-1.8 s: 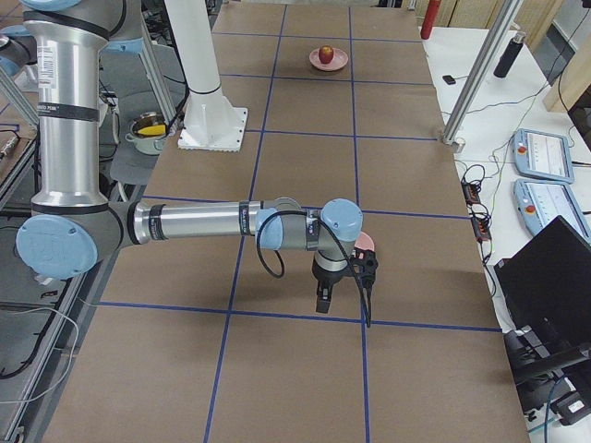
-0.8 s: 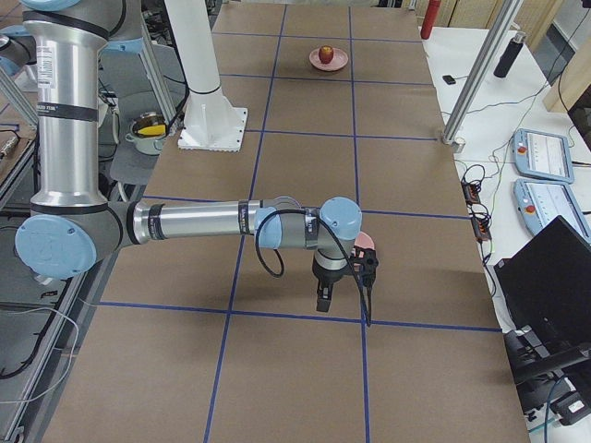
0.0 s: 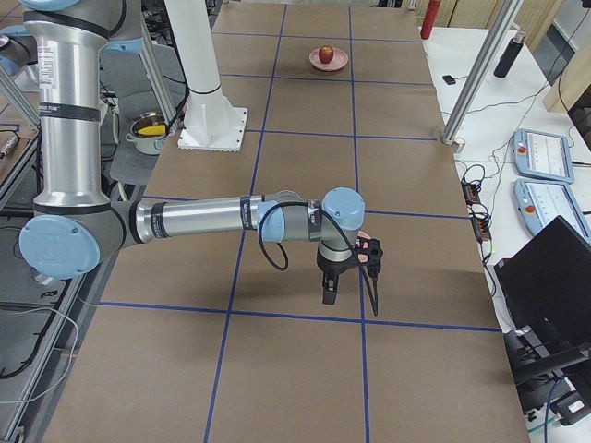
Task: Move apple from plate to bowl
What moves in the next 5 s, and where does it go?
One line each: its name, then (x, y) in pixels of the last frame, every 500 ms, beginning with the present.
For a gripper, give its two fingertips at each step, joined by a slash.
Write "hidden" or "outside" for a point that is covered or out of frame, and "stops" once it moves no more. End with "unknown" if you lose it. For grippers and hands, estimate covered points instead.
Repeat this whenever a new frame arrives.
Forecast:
robot's left gripper: outside outside outside outside outside outside outside outside outside (348, 2)/(347, 9) (341, 22)/(343, 30)
robot's right gripper: (330, 268)/(329, 299) (350, 247)/(355, 276) (352, 245)/(361, 273) (352, 240)/(360, 267) (353, 241)/(358, 267) (349, 247)/(353, 272) (348, 255)/(350, 268) (357, 245)/(357, 246) (367, 205)/(367, 206) (365, 164)/(365, 165) (358, 137)/(358, 138)

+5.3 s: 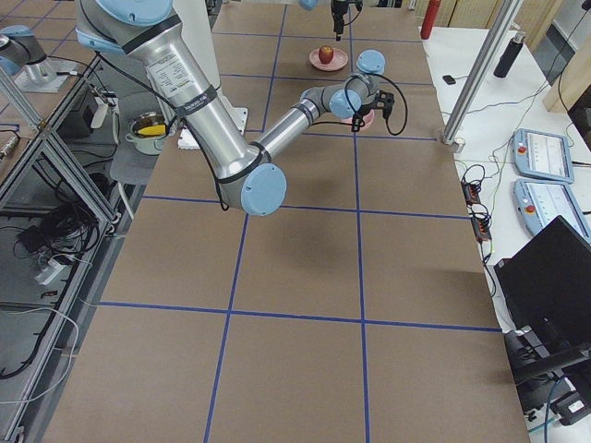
red apple: (326, 54) (326, 54) (326, 54) (326, 54) (325, 53) (324, 49) (322, 44) (321, 43) (324, 50) (329, 61) (334, 71)
pink bowl: (358, 116) (356, 112) (351, 113) (347, 114) (343, 116) (342, 119) (341, 121) (345, 124) (346, 126) stops
robot's left gripper: (334, 32)/(336, 40) (328, 41)/(329, 50) (326, 44)/(327, 54) (327, 48)/(328, 58) (326, 50)/(326, 59) (323, 47)/(324, 55) (322, 41)/(323, 49) (323, 41)/(324, 48) (324, 41)/(325, 49) (330, 47)/(332, 55) (333, 67)/(338, 75)
robot's right gripper: (354, 129)/(354, 130) (352, 124)/(352, 125) (350, 123)/(350, 123) (346, 123)/(346, 123) (338, 129)/(338, 130) (334, 130)/(334, 131) (337, 132)/(337, 133) (344, 134)/(344, 135) (345, 129)/(344, 135) (352, 120)/(351, 137) (365, 137)/(362, 156)

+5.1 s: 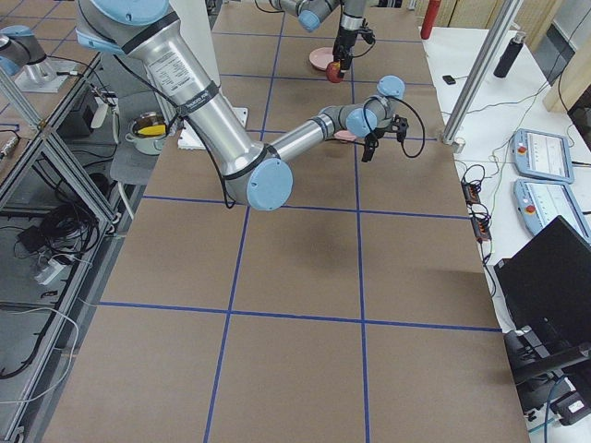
red apple: (334, 72) (338, 92) (342, 112) (344, 121) (346, 126) stops
robot's left gripper: (334, 69)/(339, 77) (341, 93)/(347, 102) (341, 111)/(347, 121) (344, 118)/(349, 128) (345, 120)/(351, 131) (347, 115)/(353, 126) (350, 76)/(353, 87) (353, 33)/(354, 44) outside/(350, 6) outside outside
robot's right gripper: (366, 142)/(364, 160) (376, 174)/(377, 195) (380, 196)/(384, 218) (381, 202)/(385, 225) (382, 204)/(386, 227) (384, 208)/(389, 232) (375, 242)/(382, 268) (359, 271)/(365, 301) (353, 280)/(357, 311) (350, 284)/(352, 316) (345, 286)/(347, 318)

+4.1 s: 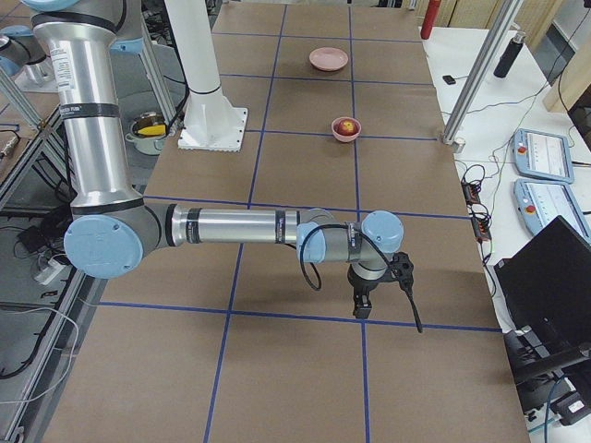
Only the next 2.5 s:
robot's left gripper: outside/(348, 3) outside stops
robot's right gripper: (353, 281)/(357, 312) (349, 285)/(351, 317) (345, 286)/(346, 318) (339, 281)/(340, 313) (332, 278)/(331, 310) (330, 279)/(329, 311)

